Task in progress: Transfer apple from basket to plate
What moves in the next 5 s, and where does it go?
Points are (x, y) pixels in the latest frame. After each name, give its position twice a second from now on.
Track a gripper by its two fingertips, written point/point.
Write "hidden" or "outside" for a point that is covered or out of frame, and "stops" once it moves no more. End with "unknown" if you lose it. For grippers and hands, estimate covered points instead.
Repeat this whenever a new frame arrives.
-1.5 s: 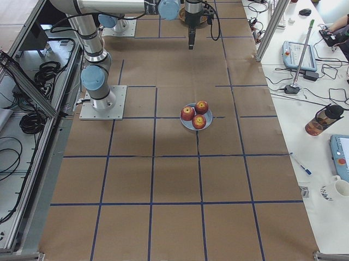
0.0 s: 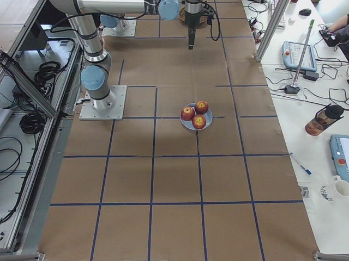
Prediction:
robot's left gripper: outside/(184, 5) (187, 0)/(185, 7) (192, 6)/(190, 12) (194, 9)/(192, 15) (193, 13)/(191, 19) (194, 14)/(192, 20) (195, 15)/(193, 20) (195, 15)/(194, 20) (194, 14)/(194, 19) (192, 24)/(193, 29) (193, 44)/(194, 49)

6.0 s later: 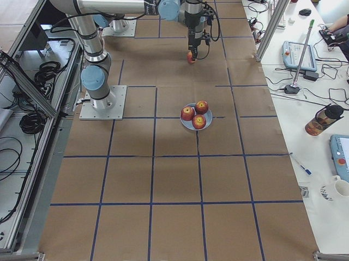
red-yellow apple: (192, 57) (192, 57) (192, 57) (192, 57) (192, 57) (192, 57) (192, 57) (194, 56) (197, 54) (199, 52) (198, 69)
robot's left gripper: (192, 54)/(193, 60) (192, 53)/(193, 60) (194, 36)/(196, 44) (189, 9)/(188, 16) outside stops
robot's right gripper: (191, 39)/(190, 50) (191, 39)/(190, 50) (191, 39)/(190, 50) (191, 39)/(190, 50) (193, 41)/(193, 51) (197, 42)/(196, 51) (193, 50)/(193, 59) (192, 56)/(191, 64) (193, 57)/(193, 63) (199, 52)/(199, 57) (203, 64)/(204, 71)

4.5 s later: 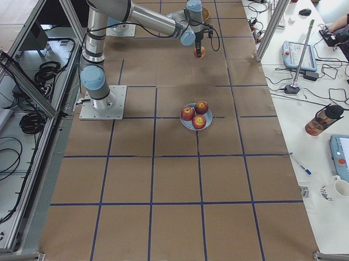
red-yellow apple: (200, 52) (198, 70) (197, 88) (196, 106) (197, 106) stops
robot's right gripper: (199, 52)/(199, 57) (203, 66)/(204, 72) (198, 90)/(200, 97) (195, 103)/(197, 111) (196, 106)/(198, 114) (197, 104)/(199, 112) (197, 103)/(200, 114) (200, 95)/(204, 107) (204, 65)/(209, 78) (197, 41)/(199, 52) (189, 41)/(190, 52)

